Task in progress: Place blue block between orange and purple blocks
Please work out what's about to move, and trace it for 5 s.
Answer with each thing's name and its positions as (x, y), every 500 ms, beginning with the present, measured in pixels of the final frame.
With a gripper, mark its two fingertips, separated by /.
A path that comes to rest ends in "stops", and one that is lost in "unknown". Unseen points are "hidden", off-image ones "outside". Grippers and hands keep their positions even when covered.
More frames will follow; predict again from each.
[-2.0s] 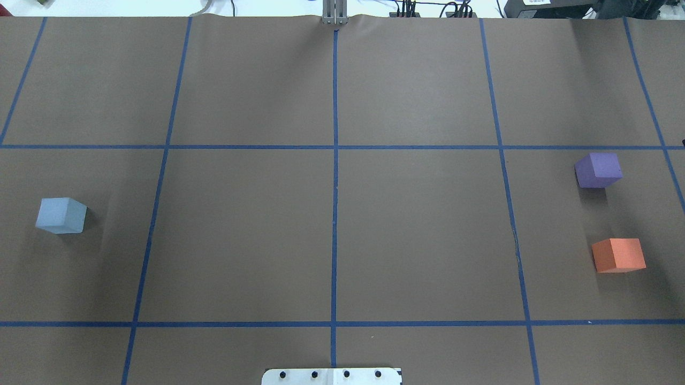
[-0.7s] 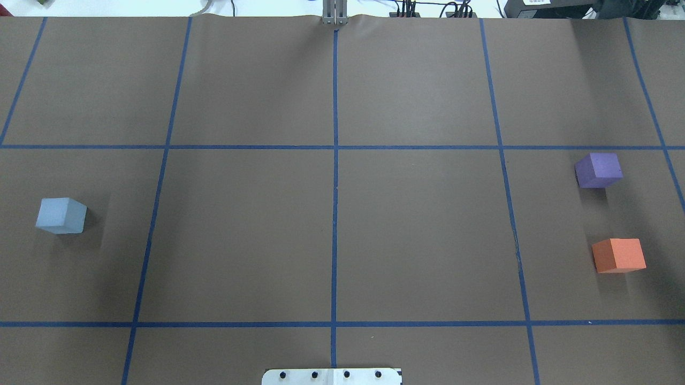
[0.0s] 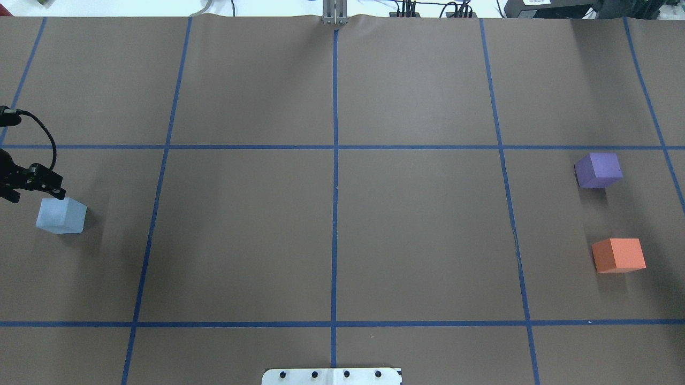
light blue block: (61, 215) (61, 215) (69, 211) (77, 206) (121, 202) (222, 201) (325, 200) (388, 215) (394, 222) stops
robot's left gripper: (17, 198)/(60, 196) (31, 211)/(73, 211) (38, 219)/(79, 219) (49, 221)/(80, 221) (98, 191)/(121, 193) (198, 181)/(223, 183) (314, 203)/(339, 204) (372, 218)/(396, 220) (379, 226)/(411, 229) (380, 214)/(423, 217) (319, 178)/(367, 178)
robot's right gripper: outside outside outside outside outside outside outside outside outside (672, 156)/outside (580, 135)/(619, 139)

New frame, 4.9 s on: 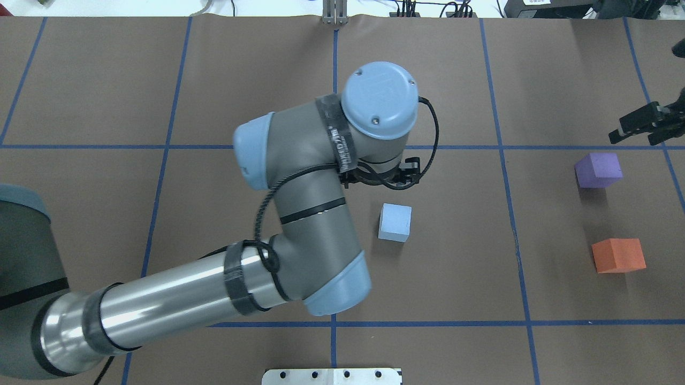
light blue block: (395, 222) (395, 222) (395, 222) (395, 222) (395, 222) (395, 222) (412, 212) (528, 188) (596, 190) (624, 196) (620, 196)
robot's left gripper: (347, 184)/(394, 185) (234, 166)/(282, 166) (211, 163)/(259, 162) (210, 163)/(258, 162) (210, 164)/(259, 163) (210, 164)/(258, 163) (210, 163)/(258, 163) (199, 164)/(247, 164) (132, 146)/(180, 151) (60, 128)/(108, 138) (54, 127)/(102, 137)
robot's right gripper: (612, 139)/(649, 140) (477, 153)/(518, 160) (397, 186)/(438, 194) (381, 199)/(420, 206) (378, 209)/(418, 215) (377, 215)/(413, 220) (393, 210)/(417, 213) (509, 180)/(535, 181) (601, 185)/(627, 184) (611, 192)/(636, 192) (606, 191)/(630, 193)

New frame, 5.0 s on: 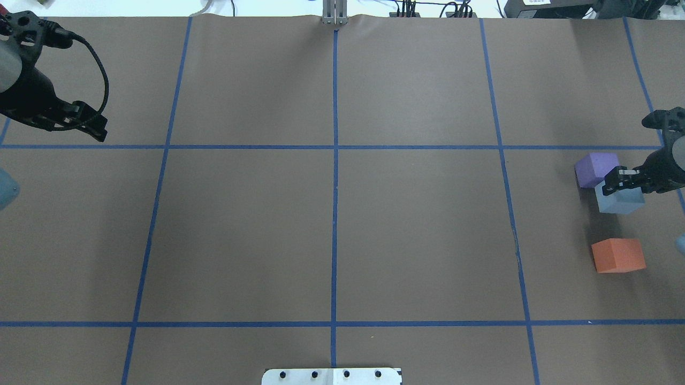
light blue block: (620, 196) (616, 202) (612, 208) (609, 212) stops
robot's left gripper: (54, 127)/(102, 137) (53, 126)/(102, 137) (54, 126)/(102, 136) (53, 126)/(102, 136) (53, 126)/(102, 136) (53, 126)/(102, 136) (15, 118)/(64, 132) outside outside outside outside
robot's right gripper: (606, 191)/(630, 193) (599, 198)/(622, 200) (598, 206)/(620, 207) (596, 208)/(618, 209) (594, 206)/(617, 207) (590, 203)/(627, 204) (622, 184)/(661, 187) outside outside outside outside

